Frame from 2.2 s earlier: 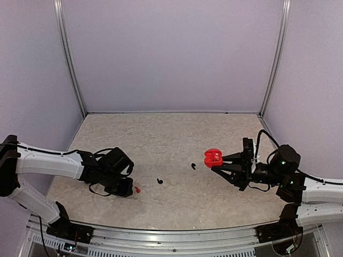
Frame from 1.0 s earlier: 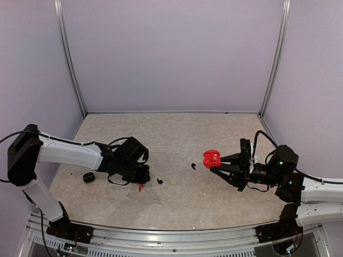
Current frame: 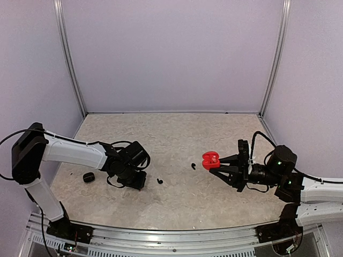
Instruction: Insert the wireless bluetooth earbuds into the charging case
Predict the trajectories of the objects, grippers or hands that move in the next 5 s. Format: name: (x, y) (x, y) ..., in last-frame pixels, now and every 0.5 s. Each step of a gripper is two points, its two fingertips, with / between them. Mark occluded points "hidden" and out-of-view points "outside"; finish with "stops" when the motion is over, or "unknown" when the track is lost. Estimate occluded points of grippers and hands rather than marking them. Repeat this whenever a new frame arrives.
red earbud: hidden hidden (148, 165) (166, 154) (184, 160) (196, 165) (199, 163) (200, 161) (201, 160) (201, 162) (199, 166)
red charging case: (211, 161) (211, 161) (211, 160) (211, 163) (211, 167) (204, 164) (203, 166) (203, 164) (204, 163) (205, 165) (204, 168)
robot's left gripper: (137, 184)/(143, 186) (140, 185)/(143, 186) (147, 160)/(150, 161) (166, 137)/(168, 140) (186, 156)/(188, 161) (198, 162)/(199, 167) (201, 159)/(202, 164) (202, 158)/(204, 163) (204, 156)/(206, 161) (205, 160)/(207, 165) (201, 165)/(203, 172)
robot's right gripper: (211, 169)/(211, 163) (211, 169)/(211, 163) (211, 168)/(212, 162) (210, 172)/(210, 165) (209, 177)/(209, 169) (202, 174)/(202, 167) (202, 176)/(201, 169) (201, 175)/(199, 168) (203, 172)/(202, 166) (204, 176)/(202, 169) (204, 178)/(201, 171)

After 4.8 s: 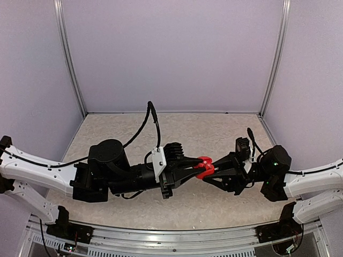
red earbud: (200, 165) (198, 168) (196, 167) (198, 162) (202, 155) (202, 151) (202, 160) (200, 168) (199, 172) hidden hidden
red charging case: (205, 168) (203, 167) (201, 166) (201, 161) (205, 153) (205, 151) (206, 160) (203, 168) (201, 171) (199, 174) (197, 175)
robot's left gripper: (202, 163)/(204, 169) (200, 164)/(202, 170) (198, 162)/(200, 170) (195, 158)/(199, 173) (181, 147)/(191, 167) (188, 146)/(193, 154) (181, 141)/(190, 155) (191, 142)/(200, 159) (198, 150)/(205, 164) (199, 157)/(203, 168) (196, 151)/(203, 168)
robot's right gripper: (204, 178)/(202, 171) (203, 178)/(200, 172) (202, 176)/(199, 170) (201, 173)/(199, 166) (204, 163)/(204, 157) (204, 159)/(204, 153) (205, 170)/(204, 164) (202, 180)/(201, 173) (201, 181)/(200, 174) (198, 183)/(197, 177) (198, 184)/(197, 178)

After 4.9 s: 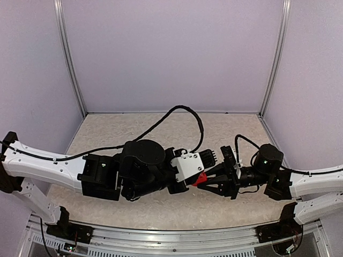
red charging case: (198, 177) (199, 171) (200, 172) (201, 174) (202, 176) (201, 177) (201, 178) (202, 178) (202, 177) (202, 176) (204, 168)
robot's left gripper: (199, 156)/(203, 169) (175, 124)/(187, 144) (186, 152)/(191, 179) (200, 165)/(203, 189) (204, 166)/(207, 186) (204, 168)/(206, 180) (204, 169)/(206, 177) (205, 171)/(207, 178) (206, 170)/(209, 186) (206, 171)/(208, 187) (198, 158)/(204, 181)
robot's right gripper: (198, 185)/(197, 179) (200, 180)/(199, 174) (201, 182)/(200, 176) (201, 182)/(200, 176) (202, 183)/(201, 177) (202, 185)/(200, 179) (202, 184)/(200, 178) (202, 185)/(201, 179) (203, 183)/(202, 178) (203, 183)/(202, 178) (203, 174)/(203, 169)

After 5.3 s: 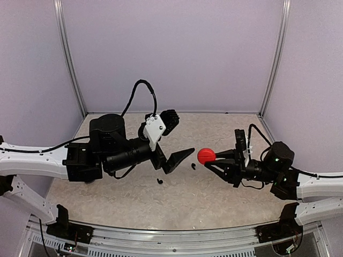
red charging case: (206, 156) (220, 131) (221, 137) (221, 143) stops
black charging case: (89, 177) (89, 177) (89, 177) (89, 177) (89, 177) (89, 177) (89, 177) (89, 177) hidden hidden (150, 188)
robot's left gripper: (176, 122)/(193, 150) (135, 116)/(158, 120) (124, 124)/(145, 123) (119, 127)/(139, 126) (109, 133)/(130, 128) (89, 155)/(107, 143) (83, 174)/(98, 160) (82, 179)/(96, 166) (89, 176)/(98, 169) (112, 168)/(122, 165) (148, 186)/(157, 191)
robot's right gripper: (206, 162)/(206, 158) (219, 134)/(222, 134) (223, 141)/(226, 141) (219, 146)/(222, 147) (219, 145)/(227, 145) (223, 141)/(236, 141) (224, 134)/(238, 133) (222, 133)/(235, 132) stops

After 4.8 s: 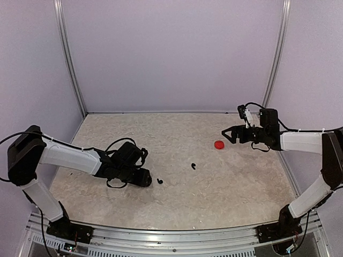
black charging case: (147, 181) (155, 201) (155, 201) (165, 197) hidden hidden hidden hidden (182, 171) (190, 143) (190, 146)
robot's left gripper: (141, 178)/(150, 181) (148, 193)/(159, 203) (150, 193)/(158, 203) (165, 186)/(169, 202) (175, 187)/(176, 204) (177, 189)/(177, 206) (179, 191)/(179, 208) (177, 187)/(177, 205) (157, 153)/(174, 180) (172, 146)/(192, 163) (182, 144)/(197, 157)
robot's right gripper: (222, 133)/(234, 131) (222, 129)/(233, 127) (222, 131)/(232, 128) (211, 155)/(215, 152) (197, 177)/(196, 173) (183, 198)/(182, 194) (178, 198)/(178, 196) (176, 196)/(177, 194) (186, 167)/(186, 166) (194, 143)/(195, 142) (192, 146)/(193, 145)

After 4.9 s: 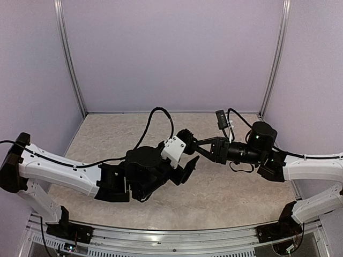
black charging case: (190, 146) (189, 146) (188, 155) (192, 162) (191, 166) (191, 168) (191, 168) (194, 161) (198, 170) (199, 175) (199, 175)
robot's left gripper: (181, 144)/(198, 158) (181, 143)/(192, 152) (181, 150)/(189, 163) (187, 159)/(192, 172) (186, 161)/(190, 174) (185, 162)/(189, 176) (186, 162)/(190, 175) (181, 160)/(188, 180) (185, 160)/(189, 176) (197, 167)/(199, 181) (198, 172)/(200, 179)
robot's right gripper: (192, 146)/(193, 145) (191, 146)/(192, 145) (191, 163)/(192, 158) (192, 168)/(193, 164) (191, 170)/(191, 167) (189, 172)/(190, 169) (189, 173)/(189, 170) (193, 168)/(193, 164) (199, 176)/(198, 170) (198, 184)/(197, 177) (198, 185)/(197, 177)

